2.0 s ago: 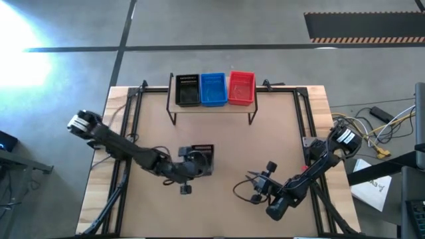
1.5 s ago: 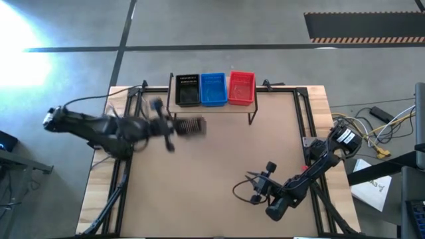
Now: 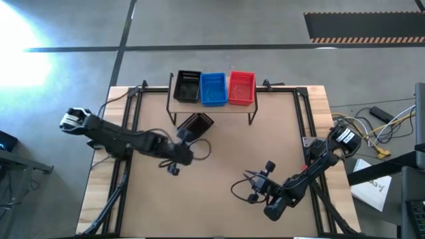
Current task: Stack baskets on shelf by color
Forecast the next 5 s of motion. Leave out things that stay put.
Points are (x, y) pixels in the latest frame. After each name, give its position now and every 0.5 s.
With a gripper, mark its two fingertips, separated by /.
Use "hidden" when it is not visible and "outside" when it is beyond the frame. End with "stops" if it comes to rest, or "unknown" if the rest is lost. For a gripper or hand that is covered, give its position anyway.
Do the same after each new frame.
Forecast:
black plastic basket: (195, 127) (197, 128) (196, 132) (189, 107) (186, 81) (186, 81) (187, 87) (187, 89) (188, 90) (190, 89) (193, 88)
robot's left gripper: (194, 153)/(193, 154) (189, 134)/(186, 140) (189, 140)/(189, 141) (188, 139)/(188, 139) (183, 91)/(183, 91) (183, 94)/(183, 94) (183, 95)/(183, 100) (187, 100)/(188, 106) (193, 100)/(192, 106) stops

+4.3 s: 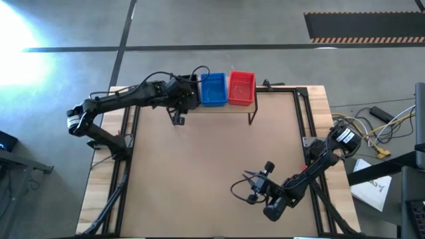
robot's left gripper: (193, 102)/(192, 106) (193, 103)/(193, 104) (193, 100)/(193, 103) (186, 84)/(187, 90) (166, 83)/(169, 89) (156, 94)/(159, 99) (168, 94)/(171, 99) (173, 87)/(173, 88) (173, 85)/(174, 85) (174, 84)/(174, 84) (175, 93)/(175, 93)
robot's right gripper: (243, 174)/(244, 172) (243, 174)/(244, 172) (243, 174)/(244, 172) (233, 157)/(233, 157) (237, 89)/(237, 89) (228, 89)/(228, 89) (232, 91)/(232, 91) (256, 111)/(256, 111) (263, 103)/(263, 103) (261, 96)/(261, 96) (252, 82)/(252, 82)

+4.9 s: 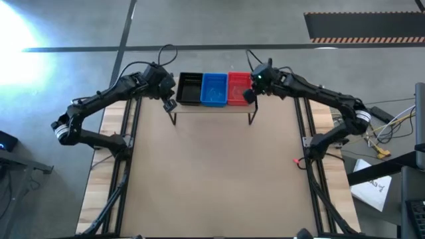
robot's left gripper: (174, 91)/(174, 91) (174, 93)/(175, 93) (171, 87)/(171, 87) (179, 83)/(179, 83) (174, 82)/(174, 82) (166, 91)/(166, 91) (160, 101)/(160, 101) (161, 103)/(161, 103) (162, 102)/(162, 102) (164, 108)/(164, 109) (157, 110)/(157, 110)
robot's right gripper: (254, 84)/(254, 84) (250, 79)/(250, 79) (256, 84)/(256, 84) (254, 87)/(254, 87) (252, 87)/(252, 87) (258, 106)/(258, 106) (258, 151)/(258, 151) (267, 163)/(267, 163) (272, 156)/(272, 156) stops

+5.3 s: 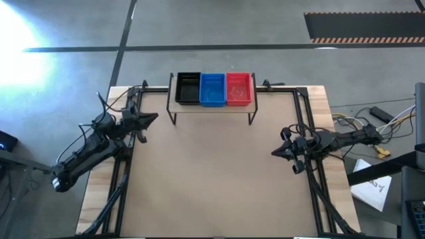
robot's left gripper: (159, 114)/(159, 114) (163, 118)/(163, 118) (165, 120)/(165, 120) (168, 125)/(168, 125) (168, 125)/(168, 125) (169, 137)/(169, 137) stops

